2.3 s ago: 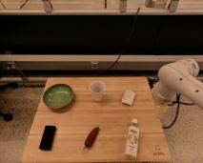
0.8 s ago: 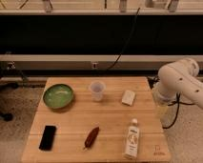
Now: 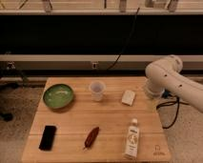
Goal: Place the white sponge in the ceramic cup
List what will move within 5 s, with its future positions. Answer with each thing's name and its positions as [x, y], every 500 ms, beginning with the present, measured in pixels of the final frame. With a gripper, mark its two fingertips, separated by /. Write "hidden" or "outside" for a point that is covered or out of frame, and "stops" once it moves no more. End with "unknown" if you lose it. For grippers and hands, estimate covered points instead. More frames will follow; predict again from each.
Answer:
robot's right gripper: [149, 112]/[142, 91] [145, 111]/[137, 90] [143, 110]/[133, 90] [142, 109]/[130, 91] [141, 109]/[129, 92] [140, 108]/[127, 93] [139, 108]/[125, 93] [138, 108]/[124, 95] [137, 109]/[123, 96] stops

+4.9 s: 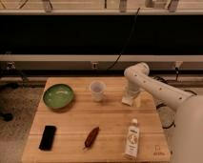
white sponge: [128, 98] [128, 98] [128, 98] [129, 98] [130, 99] [132, 101] [135, 101] [134, 101] [133, 97] [127, 94] [119, 91]
robot's right gripper: [136, 108]/[122, 96] [135, 108]/[122, 96] [135, 108]/[122, 96] [135, 108]/[122, 96] [132, 106]/[125, 99] [130, 103]/[129, 102] [131, 101]/[130, 100] [134, 101]/[129, 96] [132, 97]/[127, 93] [123, 92]/[122, 91] [116, 89]/[115, 89]

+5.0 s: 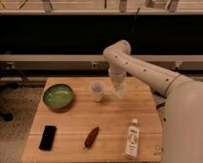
white sponge: [119, 91] [111, 88] [105, 88] [102, 88] [102, 87] [101, 87] stops
robot's right gripper: [116, 89]/[115, 89] [109, 87]/[108, 87] [102, 87]/[101, 87] [101, 87]/[100, 86] [101, 86]/[99, 86] [100, 86]/[99, 86] [100, 86]/[99, 86] [100, 86]/[98, 86] [99, 86]/[98, 86] [99, 86]/[98, 86] [100, 87]/[96, 86]

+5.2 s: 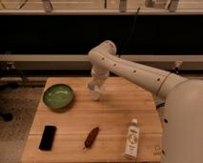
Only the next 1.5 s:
robot's right gripper: [101, 87]/[96, 86] [100, 87]/[95, 86] [105, 88]/[90, 85] [106, 88]/[89, 85]

